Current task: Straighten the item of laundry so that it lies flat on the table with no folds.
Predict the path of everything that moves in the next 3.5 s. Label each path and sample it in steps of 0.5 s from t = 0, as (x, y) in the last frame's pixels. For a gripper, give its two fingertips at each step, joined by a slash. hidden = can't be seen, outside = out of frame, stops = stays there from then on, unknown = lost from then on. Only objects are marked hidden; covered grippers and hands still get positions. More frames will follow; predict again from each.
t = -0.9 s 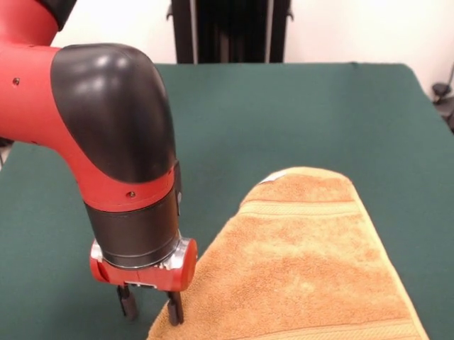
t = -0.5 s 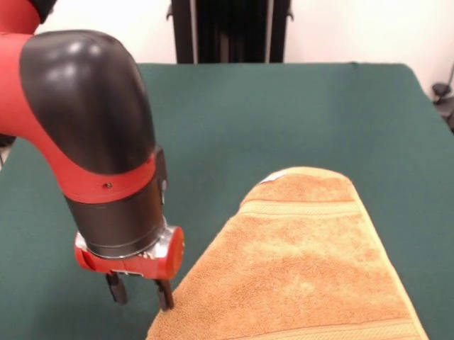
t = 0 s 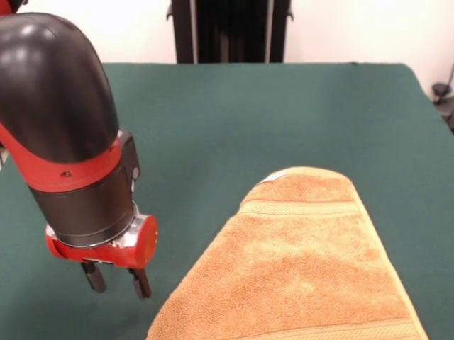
gripper: (139, 296)/(107, 291) (129, 296)/(97, 290) (123, 301)/(89, 295) (122, 305)/(86, 298) (132, 309)/(95, 303) (133, 309)/(97, 304) (131, 314)/(93, 308) (134, 324)/(96, 318)

